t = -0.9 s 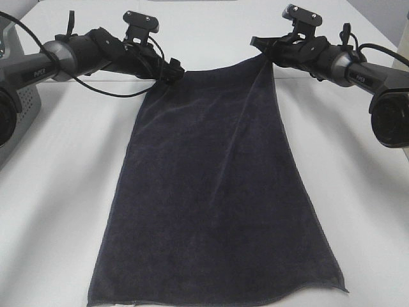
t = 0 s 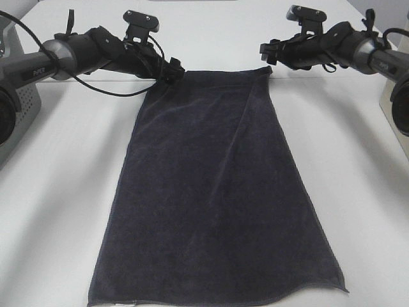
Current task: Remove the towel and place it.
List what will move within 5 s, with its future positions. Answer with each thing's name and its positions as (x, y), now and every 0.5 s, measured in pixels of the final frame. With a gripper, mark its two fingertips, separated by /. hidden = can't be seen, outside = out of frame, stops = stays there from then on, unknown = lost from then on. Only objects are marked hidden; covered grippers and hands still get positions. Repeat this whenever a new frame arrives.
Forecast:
dark navy towel: (214, 205) (214, 205) (214, 205) (214, 205) (214, 205) (214, 205) (214, 205) (216, 207) (219, 208) stops
left gripper: (173, 79)/(181, 75) (137, 63)/(167, 62) (65, 30)/(105, 33) (3, 0)/(42, 4) outside outside outside outside outside outside outside
right gripper: (263, 59)/(271, 63) (275, 45)/(299, 47) (305, 30)/(339, 34) (342, 29)/(381, 32) (363, 121)/(407, 120) (339, 235)/(394, 232) (302, 265)/(352, 260) (316, 282)/(359, 277) (330, 294)/(366, 289) (330, 292)/(362, 287) (316, 260)/(349, 258)

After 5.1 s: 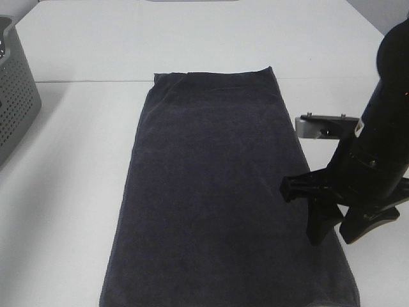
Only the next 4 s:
right gripper: (314, 244)/(348, 243) (316, 139)/(358, 141) outside outside outside outside outside outside outside

